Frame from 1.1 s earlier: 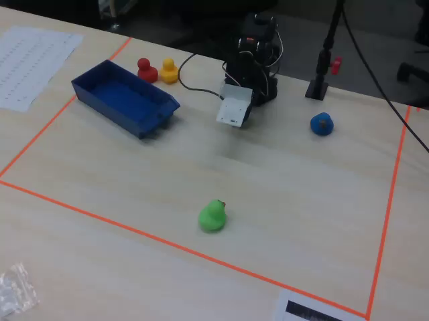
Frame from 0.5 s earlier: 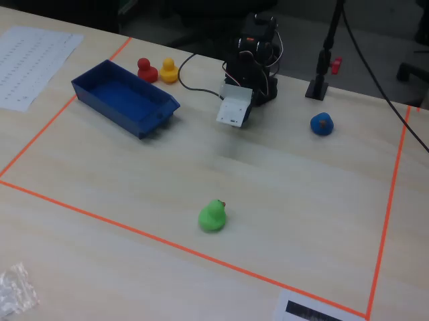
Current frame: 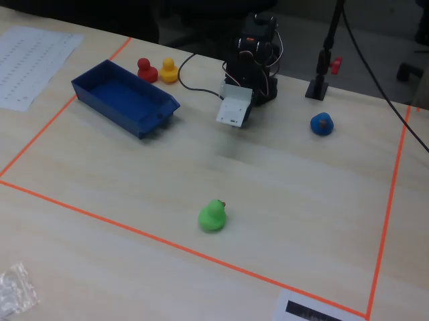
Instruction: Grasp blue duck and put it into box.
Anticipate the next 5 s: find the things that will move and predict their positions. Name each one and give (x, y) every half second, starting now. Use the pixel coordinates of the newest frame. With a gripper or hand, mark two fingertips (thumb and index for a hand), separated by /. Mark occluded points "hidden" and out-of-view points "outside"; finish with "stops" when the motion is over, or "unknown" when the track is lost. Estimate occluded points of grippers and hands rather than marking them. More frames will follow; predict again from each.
black robot gripper: (241, 126)/(237, 124) (241, 126)/(237, 124) (241, 126)/(237, 124) (271, 126)/(261, 126) (301, 126)/(286, 127) (330, 126)/(311, 128) (330, 126)/(312, 127) (329, 126)/(312, 126) (325, 125)/(309, 124) (316, 121)/(299, 120) (245, 109)/(233, 103)

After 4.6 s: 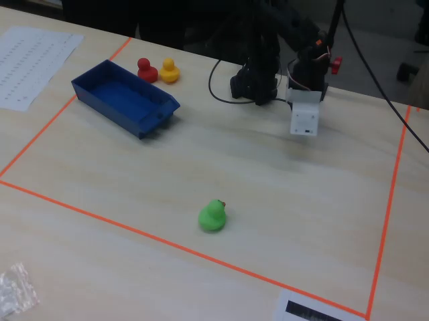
blue rubber duck: hidden hidden (115, 80) (117, 89) (119, 100) (106, 86) (104, 83) stops
black robot gripper: (314, 120)/(298, 119) (227, 106)/(216, 100) (140, 92)/(135, 80) (124, 93)/(120, 80) (125, 98)/(121, 85) (121, 89)/(120, 78) (160, 100)/(158, 93) (210, 117)/(206, 113) (239, 127)/(235, 125) stops
human hand: outside outside outside outside outside outside outside outside (15, 37)/(16, 32) (17, 32)/(10, 39) (16, 18)/(12, 26)

